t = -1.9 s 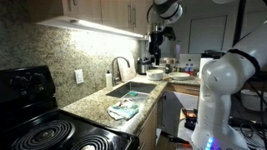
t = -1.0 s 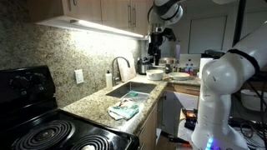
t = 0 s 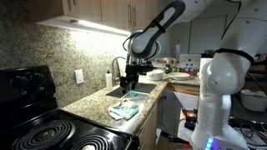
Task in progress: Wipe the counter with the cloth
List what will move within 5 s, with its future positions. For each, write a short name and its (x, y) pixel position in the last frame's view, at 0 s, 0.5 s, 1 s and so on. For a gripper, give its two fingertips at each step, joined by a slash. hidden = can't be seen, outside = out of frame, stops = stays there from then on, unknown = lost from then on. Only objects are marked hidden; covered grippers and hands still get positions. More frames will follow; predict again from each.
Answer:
green and white cloth: (123, 110) (123, 110) (123, 110) (123, 110) (123, 110) (123, 110) (123, 110) (123, 110) (123, 110) (122, 113) (120, 116)
gripper: (133, 90)/(124, 93) (132, 94)/(123, 98) (130, 85)/(122, 90) (126, 91)/(119, 95) (128, 97)/(121, 101) (129, 101)/(122, 106) (126, 100)/(121, 106) (127, 103)/(123, 109) (126, 104)/(122, 110) (125, 108)/(122, 111) (123, 111)/(122, 112)

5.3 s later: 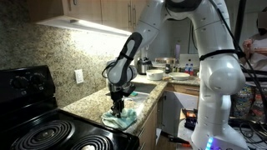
green and white cloth: (119, 118) (118, 123) (121, 122) (134, 116) (144, 107) (139, 108) (127, 114) (116, 120) (117, 118) (123, 110) (124, 108)
gripper: (120, 117)/(119, 118) (117, 124)/(116, 125) (122, 122)/(121, 122) (136, 113)/(135, 114) (146, 103)/(146, 104) (139, 106)/(138, 106) (126, 115)/(125, 116) (114, 121)/(113, 122) (116, 116)/(116, 117) (125, 104)/(125, 104) (124, 104)/(124, 105)

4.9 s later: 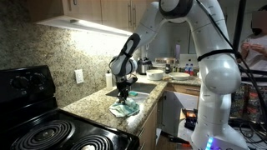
green and white cloth: (124, 108) (119, 112) (114, 116) (106, 119) (108, 115) (113, 110) (117, 106) (112, 109) (104, 115) (103, 114) (105, 112)
gripper: (125, 104)/(124, 104) (120, 108)/(119, 109) (112, 115)/(112, 115) (100, 122)/(99, 123) (104, 112)/(104, 113) (116, 102)/(116, 103) (119, 100)/(118, 100) (109, 107)/(108, 108) (96, 122)/(95, 123) (95, 119)/(94, 120) (106, 106)/(106, 107)

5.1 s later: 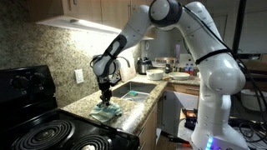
green and white cloth: (106, 112) (115, 104) (122, 103) (124, 108) (124, 115) (127, 116) (130, 118) (136, 116) (144, 109) (148, 102) (151, 97)
gripper: (108, 105)/(108, 106) (119, 99)/(118, 100) (128, 99)/(128, 99) (132, 105)/(132, 106) (127, 114)/(126, 115) (129, 120)/(128, 121) (135, 118)/(134, 119) (144, 112)/(143, 112) (147, 103)/(146, 104) (153, 98)/(152, 98) (155, 94)/(154, 94)

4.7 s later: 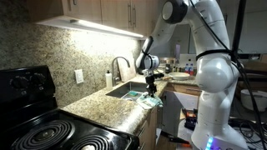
green and white cloth: (149, 100) (152, 96) (156, 92) (155, 94) (153, 96) (152, 97) (152, 97) (156, 92) (157, 88) stops
gripper: (154, 97)/(153, 98) (156, 92)/(155, 92) (160, 88)/(159, 89) (156, 92)/(156, 93) (152, 98)/(152, 98) (150, 100)/(149, 100) (155, 92)/(154, 92) (158, 89)/(158, 89) (159, 84)/(159, 85) (161, 83)/(161, 83) (162, 83)/(161, 83)

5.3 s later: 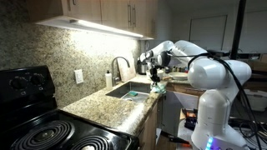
green and white cloth: (158, 88) (150, 90) (141, 92) (133, 93) (129, 97) (130, 102) (126, 103) (118, 104) (110, 106) (102, 107) (95, 111)
gripper: (157, 86)/(157, 86) (148, 90)/(147, 90) (140, 89)/(139, 89) (135, 87)/(134, 86) (130, 90)/(130, 89) (132, 97)/(132, 97) (127, 100)/(126, 101) (115, 95)/(115, 96) (110, 98)/(109, 98) (99, 104)/(99, 104) (92, 113)/(91, 114)

